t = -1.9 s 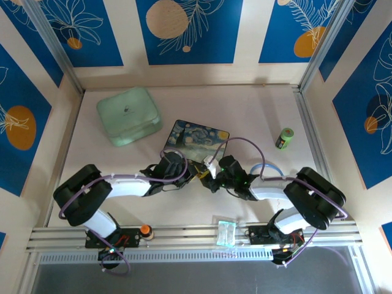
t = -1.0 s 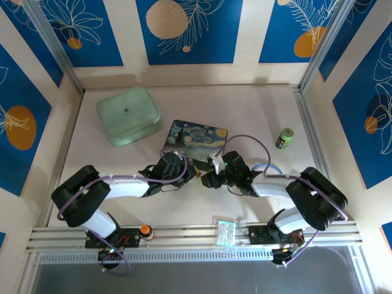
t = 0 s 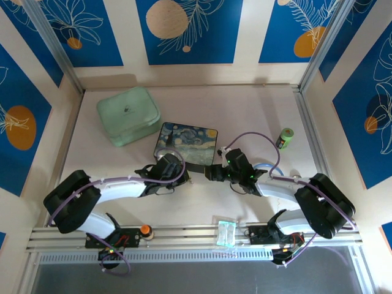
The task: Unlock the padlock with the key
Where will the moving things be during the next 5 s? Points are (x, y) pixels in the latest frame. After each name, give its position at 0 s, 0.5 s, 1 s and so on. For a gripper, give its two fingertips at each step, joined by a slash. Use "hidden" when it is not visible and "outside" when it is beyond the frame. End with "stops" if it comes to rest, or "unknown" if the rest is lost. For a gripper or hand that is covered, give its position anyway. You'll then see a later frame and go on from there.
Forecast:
Starry Night tin box: (185, 146) (184, 146) (184, 145) (183, 145) (181, 146) (181, 146) (180, 145) (179, 144) stops
brass padlock: (185, 174) (182, 173) (180, 172) (179, 172) (178, 173) (177, 172) (176, 172) (173, 172) (171, 172) stops
small silver key: (190, 181) (187, 180) (185, 179) (184, 179) (183, 179) (184, 178) (182, 178) (178, 179) (174, 180) stops
robot's left gripper: (186, 176)/(187, 176) (182, 175)/(184, 174) (180, 173)/(182, 173) (177, 174)/(178, 173) (179, 176)/(180, 175) (181, 175)/(182, 175) (179, 175)/(182, 173) (175, 176)/(177, 175) (171, 175)/(174, 174) (169, 171)/(172, 171) (168, 172)/(171, 172)
robot's right gripper: (208, 169)/(218, 168) (206, 170)/(216, 169) (209, 167)/(219, 167) (195, 162)/(201, 161) (194, 178)/(195, 177) (188, 174)/(189, 173) (184, 173)/(185, 173) (184, 175)/(185, 175) (192, 175)/(192, 175) (196, 172)/(196, 172) (194, 166)/(205, 165)

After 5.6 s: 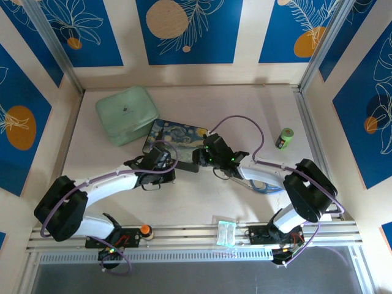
brass padlock: (169, 173) (165, 174) (164, 174) (163, 174) (160, 175) (163, 176) (171, 175) stops
small silver key: (173, 181) (168, 182) (166, 182) (165, 182) (163, 183) (167, 184) (176, 181) stops
robot's left gripper: (170, 176)/(172, 176) (165, 176)/(168, 175) (162, 177)/(167, 176) (162, 176)/(167, 176) (159, 176)/(163, 176) (164, 179)/(166, 179) (173, 178)/(174, 178) (176, 178)/(177, 177) stops
robot's right gripper: (197, 155)/(205, 154) (196, 153)/(204, 152) (195, 152)/(202, 152) (195, 152)/(203, 152) (195, 153)/(202, 153) (198, 156)/(207, 156) (189, 180)/(197, 172) (178, 189)/(182, 182) (179, 183)/(183, 177) (179, 178)/(180, 177) (181, 176)/(182, 175)

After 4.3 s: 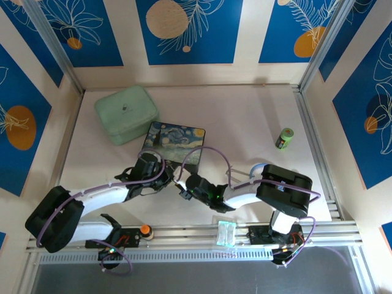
Starry Night tin box: (173, 146) (173, 146) (172, 146) (168, 147) (164, 148) (164, 145) (163, 143) (160, 143) stops
brass padlock: (171, 174) (171, 173) (172, 173) (172, 174) (165, 177) (161, 175) (158, 173) stops
small silver key: (177, 181) (178, 180) (179, 178) (178, 181) (170, 184) (164, 183) (160, 181) (155, 180) stops
robot's left gripper: (175, 177)/(176, 176) (175, 175)/(176, 175) (175, 176)/(175, 175) (174, 179)/(174, 178) (166, 181)/(166, 180) (162, 178)/(164, 178) (158, 174)/(160, 174) (151, 176)/(153, 175) (150, 175)/(154, 175) (151, 179)/(157, 179) (150, 177)/(168, 179)
robot's right gripper: (179, 179)/(181, 176) (180, 177)/(181, 175) (182, 177)/(183, 176) (192, 173)/(195, 172) (190, 170)/(199, 166) (176, 142)/(187, 139) (179, 144)/(190, 142) (176, 145)/(187, 142) stops

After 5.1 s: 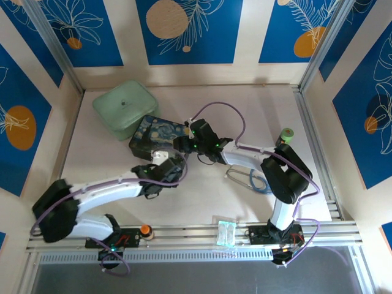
Starry Night tin box: (160, 141) (166, 142) (168, 141) (169, 141) (170, 141) (171, 141) (176, 142) (182, 143) (185, 143) (187, 141) (187, 139)
brass padlock: (157, 170) (158, 170) (158, 169) (158, 169) (158, 169) (162, 169) (174, 170) (186, 171) (192, 170) (194, 169) (196, 166)
small silver key: (155, 178) (155, 178) (155, 177) (155, 177) (156, 177) (160, 177) (174, 178) (187, 180) (193, 180) (194, 178) (195, 175)
robot's left gripper: (149, 173)/(171, 174) (132, 149)/(153, 145) (133, 144)/(153, 140) (131, 143)/(151, 138) (132, 142)/(151, 137) (131, 142)/(150, 137) (134, 140)/(154, 138) (166, 145)/(183, 156) (167, 150)/(180, 160) (171, 152)/(182, 161) (172, 152)/(181, 161)
robot's right gripper: (177, 143)/(188, 142) (180, 150)/(195, 147) (164, 175)/(178, 171) (155, 174)/(168, 169) (153, 173)/(163, 169) (158, 172)/(163, 170) (169, 175)/(171, 175) (183, 173)/(185, 173) (191, 172)/(193, 172) (194, 170)/(195, 170) (193, 166)/(195, 167)

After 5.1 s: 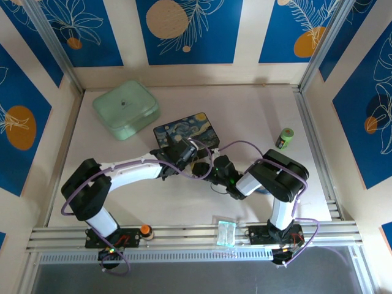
Starry Night tin box: (187, 138) (183, 135) (181, 134) (180, 134) (178, 134) (177, 134) (174, 133) (171, 133) stops
brass padlock: (197, 165) (198, 159) (201, 156) (203, 153) (204, 153) (207, 156) (208, 157) (208, 159) (208, 160) (209, 163) (210, 164)
small silver key: (195, 175) (195, 168) (199, 164) (202, 161) (203, 161) (205, 163) (206, 165) (206, 167) (206, 168) (210, 170) (211, 171)
robot's left gripper: (172, 152)/(180, 161) (174, 152)/(182, 161) (176, 152)/(183, 161) (179, 153)/(186, 163) (172, 152)/(185, 164) (158, 156)/(178, 166) (147, 160)/(168, 165) (137, 161)/(158, 163) (132, 162)/(154, 162) (134, 159)/(156, 158) (119, 144)/(142, 147)
robot's right gripper: (194, 165)/(195, 166) (196, 158)/(197, 158) (198, 156)/(199, 156) (202, 144)/(203, 145) (203, 150)/(203, 151) (204, 156)/(206, 157) (206, 158)/(211, 160) (206, 161)/(211, 161) (208, 163)/(215, 163) (202, 159)/(219, 156) (228, 136)/(248, 130)

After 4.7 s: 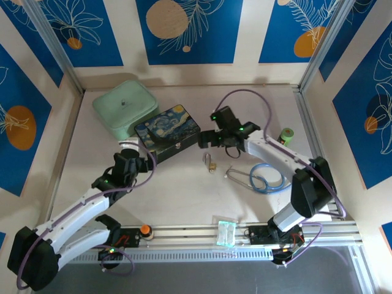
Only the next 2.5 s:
robot's left gripper: (128, 153)/(150, 152) (114, 143)/(136, 144) (112, 142)/(133, 142) (113, 140)/(135, 140) (114, 139)/(136, 140) (117, 139)/(137, 141)
robot's right gripper: (204, 141)/(225, 138) (238, 137)/(258, 130) (246, 135)/(266, 132) (247, 139)/(267, 137) (252, 136)/(272, 137) (252, 135)/(273, 136)

